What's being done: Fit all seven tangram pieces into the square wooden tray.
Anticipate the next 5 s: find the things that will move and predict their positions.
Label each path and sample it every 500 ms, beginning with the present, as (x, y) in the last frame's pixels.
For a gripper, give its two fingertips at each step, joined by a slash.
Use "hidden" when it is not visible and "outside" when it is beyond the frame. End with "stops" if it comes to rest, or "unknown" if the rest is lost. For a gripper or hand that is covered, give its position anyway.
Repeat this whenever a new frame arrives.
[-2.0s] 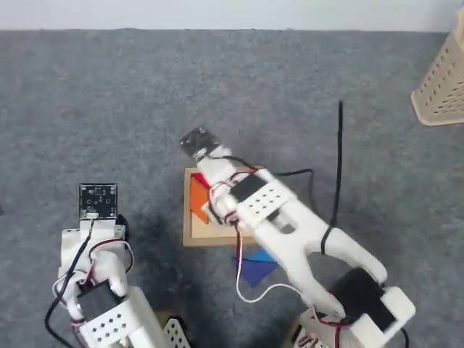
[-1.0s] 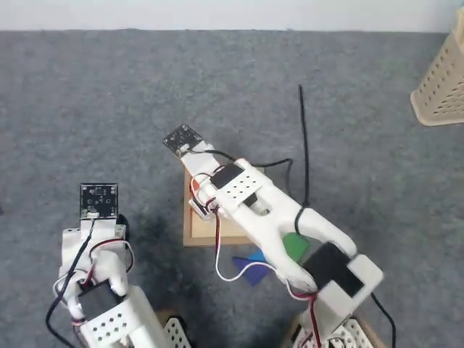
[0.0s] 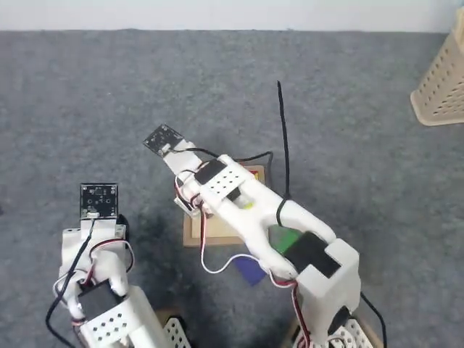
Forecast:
square wooden tray: (224, 206) (224, 206) (225, 206) (225, 205) (227, 203) (235, 195) (242, 187) stops
large red triangle: (224, 184) hidden hidden hidden (226, 181) (228, 174) (229, 167) stops
large yellow triangle: (247, 204) (247, 204) (248, 204) (248, 204) (250, 201) (255, 187) (260, 172) stops
orange parallelogram: hidden (200, 197) (200, 197) (201, 197) (202, 196) (210, 192) (217, 189) stops
small tan triangle: hidden hidden hidden hidden (217, 203) (225, 196) (234, 189) stops
green square: (293, 247) (293, 247) (293, 247) (293, 247) (293, 247) (293, 247) (293, 247) hidden hidden hidden (274, 196)
right gripper: (192, 192)/(198, 186) (199, 186)/(205, 180) (211, 194)/(217, 189) (223, 203)/(229, 198) (236, 209)/(242, 204) (253, 205)/(261, 200) (271, 201)/(280, 195) (284, 252)/(297, 231) (286, 258)/(299, 236) (282, 250)/(294, 229) (273, 216)/(282, 194)

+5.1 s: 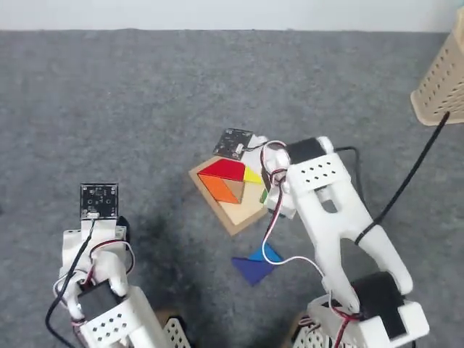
green square: (274, 196) hidden hidden (263, 189) (263, 189) (254, 193) stops
small light blue triangle: (266, 255) (266, 255) (266, 255) (266, 255) (266, 255) (266, 255) (266, 255) hidden hidden hidden (273, 223)
right gripper: (270, 207)/(279, 185) (262, 203)/(267, 179) (261, 202)/(263, 177) (255, 193)/(261, 169) (281, 174)/(289, 167) (262, 189)/(268, 182) (255, 200)/(263, 191) (258, 250)/(269, 234) (259, 262)/(272, 246) (262, 247)/(272, 232) (272, 229)/(282, 215)

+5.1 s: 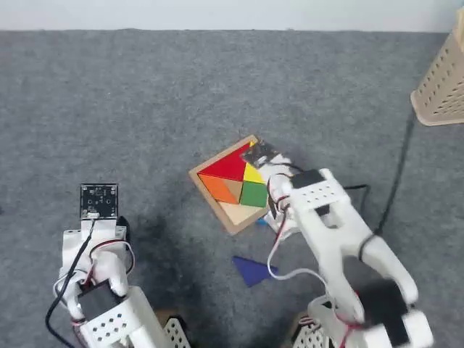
small light blue triangle: (273, 223) (276, 228) hidden hidden (285, 210) (287, 211) hidden hidden hidden (313, 182) (312, 183)
right gripper: (274, 225)/(284, 212) (275, 217)/(286, 202) (269, 233)/(277, 217) (270, 224)/(279, 209) (284, 209)/(296, 196) (289, 201)/(301, 189) (281, 213)/(289, 198) (281, 212)/(287, 198) (287, 197)/(295, 182) (302, 175)/(312, 159) (310, 188)/(312, 172)

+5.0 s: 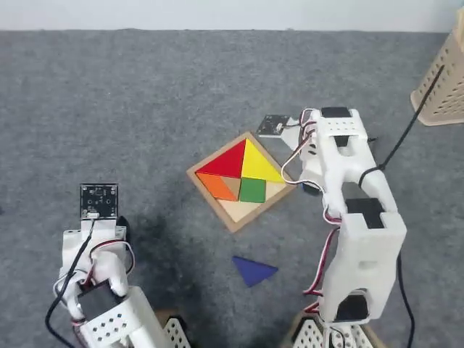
small light blue triangle: (312, 183) (314, 181) (316, 176) (289, 181) hidden (267, 184) (269, 186) (270, 187) (273, 189) hidden (273, 189)
right gripper: (310, 188)/(312, 172) (309, 183)/(315, 170) (310, 175)/(320, 165) (283, 178)/(293, 167) (270, 179)/(269, 165) (272, 189)/(265, 176) (274, 191)/(265, 178) (270, 182)/(264, 167) (266, 172)/(266, 155) (271, 218)/(274, 200) (251, 281)/(251, 257)

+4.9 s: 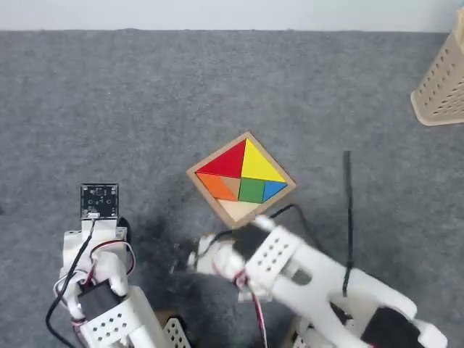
right gripper: (251, 280)/(252, 257) (250, 277)/(251, 255) (251, 262)/(256, 241) (258, 241)/(269, 223) (254, 241)/(260, 222) (250, 240)/(253, 220) (251, 241)/(252, 221) (258, 246)/(256, 226) (261, 247)/(258, 227) (259, 244)/(258, 225) (250, 234)/(255, 216)

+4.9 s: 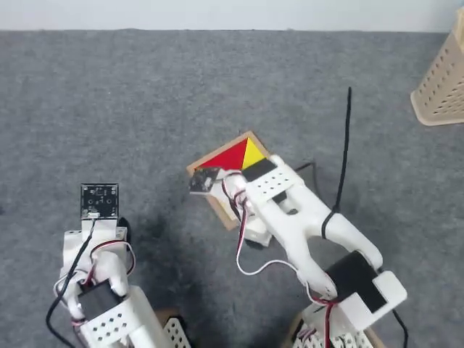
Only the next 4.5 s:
left gripper: (116, 223)/(123, 220) (116, 223)/(123, 220) (116, 223)/(123, 220) (116, 223)/(123, 220) (116, 223)/(123, 220) (116, 223)/(123, 220) (116, 223)/(123, 220) (122, 233)/(130, 232) (122, 234)/(130, 233) (163, 232)/(171, 233)
right gripper: (255, 239)/(260, 220) (229, 215)/(233, 196) (230, 215)/(234, 196) (227, 218)/(232, 199) (227, 216)/(232, 195) (250, 191)/(260, 176) (298, 224)/(308, 215) (333, 244)/(341, 241) (331, 246)/(340, 244) (329, 248)/(338, 245)

